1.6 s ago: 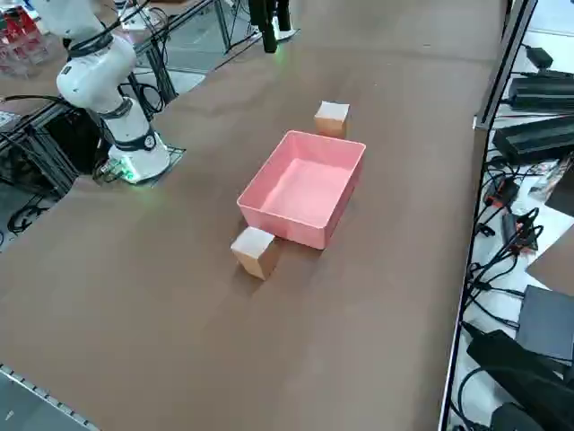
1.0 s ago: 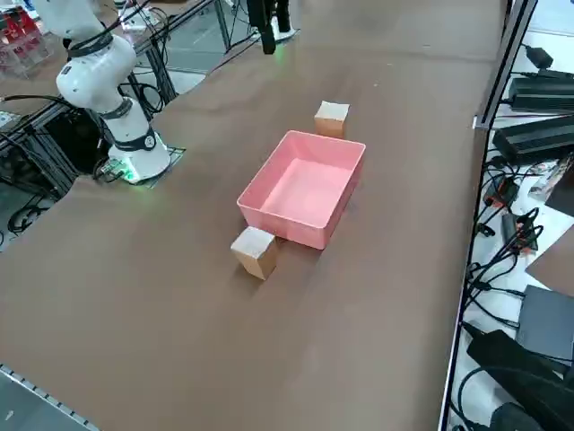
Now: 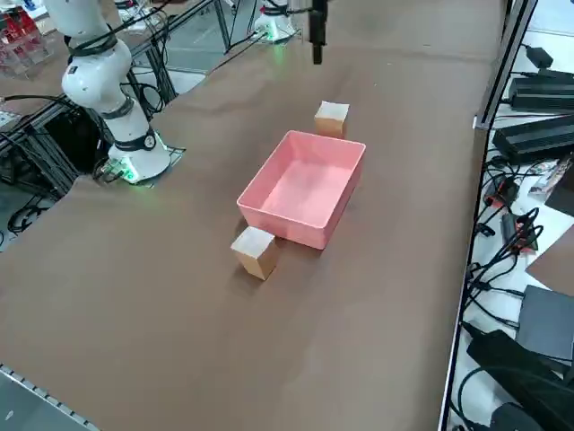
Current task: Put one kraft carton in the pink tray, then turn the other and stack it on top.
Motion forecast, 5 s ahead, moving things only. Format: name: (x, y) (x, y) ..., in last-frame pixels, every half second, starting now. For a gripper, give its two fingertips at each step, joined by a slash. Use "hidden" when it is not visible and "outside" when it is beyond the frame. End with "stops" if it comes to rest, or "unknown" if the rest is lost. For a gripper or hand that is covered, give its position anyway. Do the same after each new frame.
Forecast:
kraft carton with white interior: (331, 124) (331, 124) (331, 124) (331, 124) (335, 120) (342, 114) (350, 107) (330, 103) (316, 115) (308, 142) (300, 169)
gripper: (317, 63)/(321, 46) (335, 83)/(336, 67) (338, 96)/(339, 83) (335, 111)/(335, 98) (331, 118)/(331, 111) (334, 113)/(334, 113) (341, 94)/(341, 93) (321, 80)/(321, 80) (291, 105)/(291, 105) (278, 150)/(278, 150) (283, 163)/(283, 163)

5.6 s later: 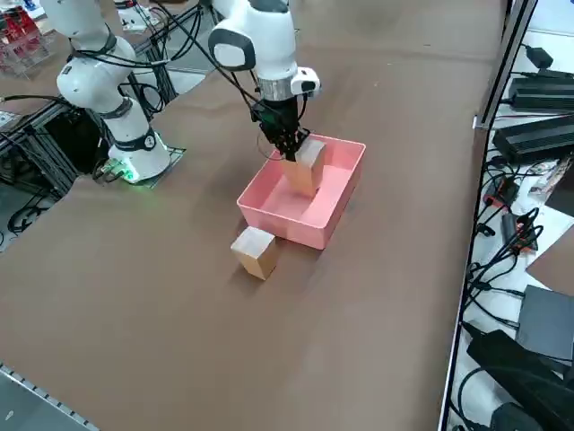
gripper: (288, 163)/(288, 163) (291, 170)/(285, 168) (306, 159)/(280, 151) (299, 130)/(269, 115) (263, 149)/(246, 125) (251, 167)/(257, 139) (254, 200)/(273, 174) (253, 223)/(272, 201) (252, 229)/(269, 209) (253, 237)/(269, 218) (253, 242)/(267, 226)

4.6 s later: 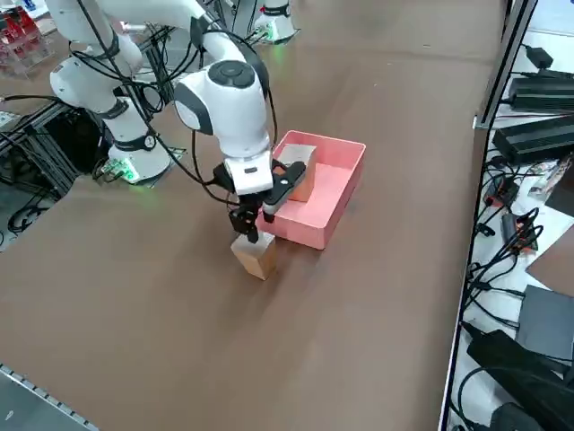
kraft carton with white interior: (255, 253) (255, 253) (255, 253) (251, 233) (245, 205) (239, 178) (263, 139) (287, 100) (290, 109) (292, 118) (295, 127)
gripper: (253, 239)/(269, 221) (254, 243)/(267, 227) (257, 247)/(268, 234) (263, 244)/(265, 241) (257, 226)/(257, 225) (247, 165)/(247, 164) (261, 113)/(260, 112) (280, 83)/(280, 82) (287, 89)/(287, 89) (288, 102)/(288, 102) (285, 115)/(284, 115)

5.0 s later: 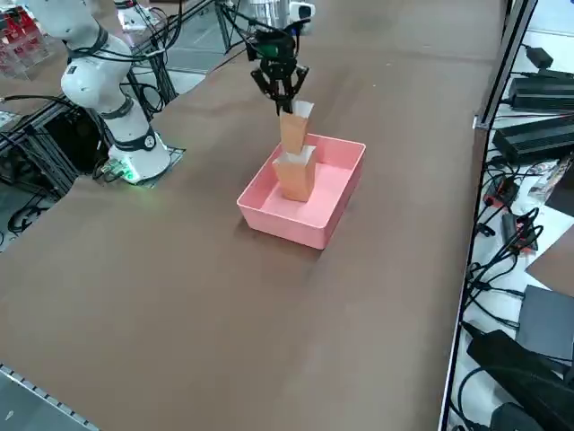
kraft carton with white interior: (295, 127) (296, 133) (296, 147) (295, 170) stops
gripper: (285, 115)/(284, 115) (286, 119)/(285, 119) (287, 126)/(286, 126) (293, 130)/(277, 130) (301, 125)/(268, 123) (305, 92)/(274, 87) (304, 55)/(286, 49) (292, 48)/(294, 37) (285, 45)/(302, 27) (279, 40)/(299, 18) (270, 47)/(293, 23)

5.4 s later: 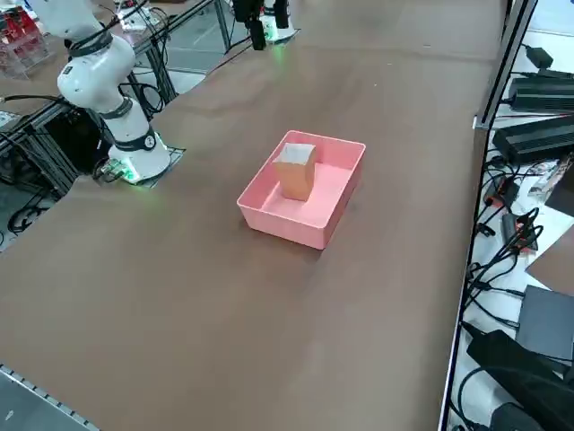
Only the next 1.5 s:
gripper: (259, 50)/(282, 30) (257, 40)/(277, 22) (261, 38)/(277, 20) (267, 34)/(281, 14)

